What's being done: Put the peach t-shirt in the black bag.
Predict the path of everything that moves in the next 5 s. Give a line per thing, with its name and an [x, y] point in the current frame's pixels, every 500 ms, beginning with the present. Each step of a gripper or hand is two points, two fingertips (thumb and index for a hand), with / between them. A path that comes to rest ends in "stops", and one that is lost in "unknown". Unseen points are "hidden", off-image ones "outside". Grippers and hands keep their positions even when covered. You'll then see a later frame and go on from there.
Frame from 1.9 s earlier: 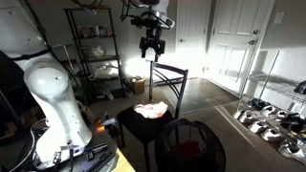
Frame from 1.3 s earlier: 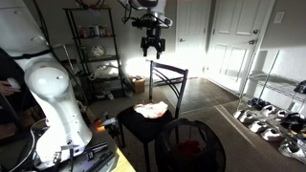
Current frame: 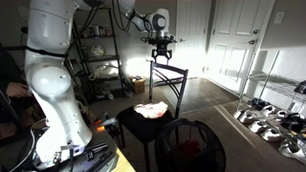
human hand: [27, 86]/[28, 92] [20, 82]/[24, 90] [8, 91]/[15, 99] outside outside outside outside outside outside outside outside
gripper: [167, 65]/[157, 64] [167, 64]/[156, 63] [162, 73]/[152, 71] [161, 79]/[151, 77] [157, 80]/[148, 77] [157, 80]/[148, 77] [157, 80]/[148, 77] [158, 84]/[148, 84] [153, 88]/[144, 88] [157, 92]/[148, 92] [161, 97]/[153, 96]

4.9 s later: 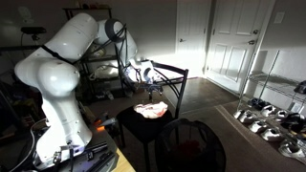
peach t-shirt: [151, 110] [151, 110] [151, 110] [151, 110] [151, 110] [151, 110] [152, 110] [152, 110] [156, 112] [158, 113] [159, 112]
gripper: [161, 96]/[152, 96] [160, 99]/[152, 98] [160, 99]/[152, 98] [161, 103]/[152, 101] [162, 107]/[154, 106] [160, 108]/[156, 107] [159, 108]/[158, 108] [159, 108]/[159, 108] [165, 111]/[164, 111] [167, 112]/[167, 112] [162, 106]/[161, 106]

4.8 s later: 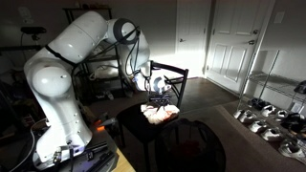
peach t-shirt: [159, 113] [160, 111] [160, 108] [160, 105] [165, 104] [169, 102] [174, 100] [181, 98] [191, 102] [193, 108] [184, 111]
gripper: [164, 110]/[163, 110] [161, 100]/[160, 100] [161, 95]/[160, 95] [162, 93]/[161, 93] [162, 94]/[161, 94] [164, 90]/[163, 89] [174, 82]/[173, 82] [181, 76]/[180, 76] [193, 72]/[192, 72] [192, 79]/[191, 78] [185, 89]/[185, 89]

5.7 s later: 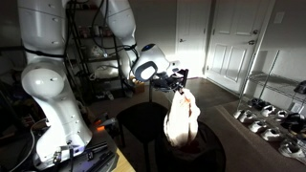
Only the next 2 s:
peach t-shirt: [182, 118] [186, 122] [196, 125] [189, 140] [187, 145]
gripper: [182, 94]/[181, 94] [188, 97]/[187, 97] [196, 100]/[195, 100] [195, 101]/[193, 100] [196, 99]/[188, 96]

